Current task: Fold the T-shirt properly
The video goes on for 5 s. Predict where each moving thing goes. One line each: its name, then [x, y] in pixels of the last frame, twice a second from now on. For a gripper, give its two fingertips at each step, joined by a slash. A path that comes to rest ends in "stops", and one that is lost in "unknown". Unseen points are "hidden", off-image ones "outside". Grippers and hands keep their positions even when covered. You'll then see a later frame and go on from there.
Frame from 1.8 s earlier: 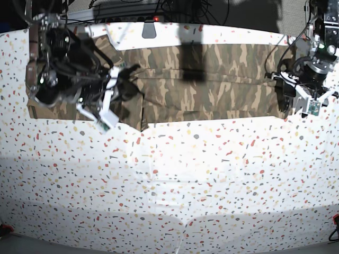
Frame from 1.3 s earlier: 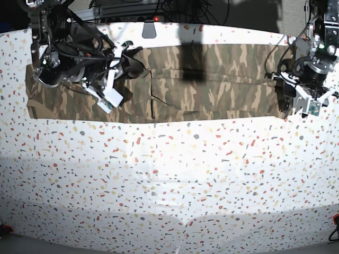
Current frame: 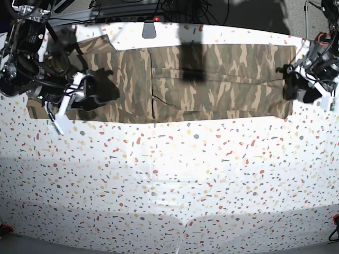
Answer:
camouflage T-shirt: [157, 83] [157, 83] [157, 83] [173, 83] [197, 82] [203, 83] [183, 83] [178, 83] stops
robot's left gripper: [302, 99]/[288, 96] [292, 84]/[281, 84] [284, 84]/[277, 85] [281, 82]/[280, 82] [324, 90]/[323, 90] [312, 96]/[310, 95] [251, 86]/[249, 85] [224, 92]/[221, 91] [229, 99]/[215, 91] [261, 114]/[246, 108] [304, 111]/[292, 110]
robot's right gripper: [109, 104]/[98, 114] [105, 105]/[94, 114] [105, 106]/[94, 114] [105, 106]/[94, 114] [105, 106]/[94, 115] [107, 107]/[96, 116] [107, 107]/[96, 116] [107, 107]/[96, 116] [107, 107]/[96, 116] [107, 105]/[95, 114] [82, 94]/[71, 100]

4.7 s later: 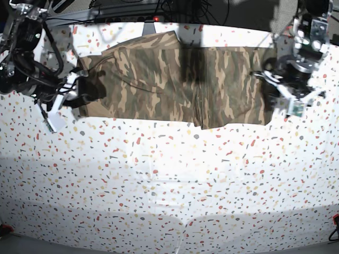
camouflage T-shirt: [179, 84] [179, 84] [179, 84] [180, 84] [176, 84] [162, 87] [182, 88] [194, 88] [197, 88] stops
robot's left gripper: [282, 115]/[267, 110] [312, 108]/[300, 108] [311, 108]/[299, 107] [311, 108]/[299, 107] [311, 107]/[299, 107] [304, 95]/[292, 93] [274, 81]/[263, 79] [247, 79]/[235, 76] [243, 80]/[231, 76] [243, 80]/[231, 76] [268, 83]/[257, 79]
robot's right gripper: [97, 102]/[85, 111] [71, 93]/[61, 98] [83, 97]/[74, 98] [107, 94]/[100, 96] [99, 93]/[99, 93] [78, 114]/[78, 114] [124, 117]/[124, 118] [198, 103]/[197, 104] [244, 116]/[243, 117] [253, 105]/[245, 113] [274, 112]/[264, 129]

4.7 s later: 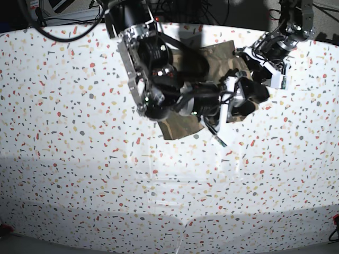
camouflage T-shirt: [199, 88] [199, 88] [199, 88] [199, 88] [189, 97] [197, 93] [204, 90] [207, 90] [209, 92] [213, 100] [215, 103]
robot's left gripper: [244, 80]/[232, 76] [295, 90]/[284, 88] [282, 98]/[272, 92] [233, 82]/[230, 81] [236, 83]/[234, 83] [243, 120]/[241, 120] [239, 149]/[237, 149] [248, 99]/[246, 99] [242, 69]/[241, 68] [235, 91]/[234, 90] [258, 99]/[256, 99]
robot's right gripper: [272, 97]/[262, 113] [251, 135]/[238, 149] [202, 126]/[202, 127] [198, 129]/[198, 129] [183, 127]/[183, 127] [174, 97]/[173, 97] [192, 102]/[192, 102] [154, 101]/[153, 102] [163, 73]/[163, 73] [187, 87]/[187, 88] [194, 86]/[193, 86]

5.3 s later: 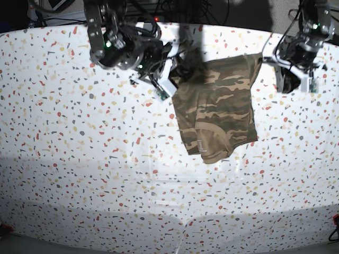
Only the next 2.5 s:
robot's left gripper: [281, 92]/[279, 92] [303, 42]/[303, 42] [297, 4]/[296, 4] outside outside outside
robot's right gripper: [198, 75]/[197, 76] [165, 56]/[164, 57] outside outside outside [118, 6]/[117, 6]

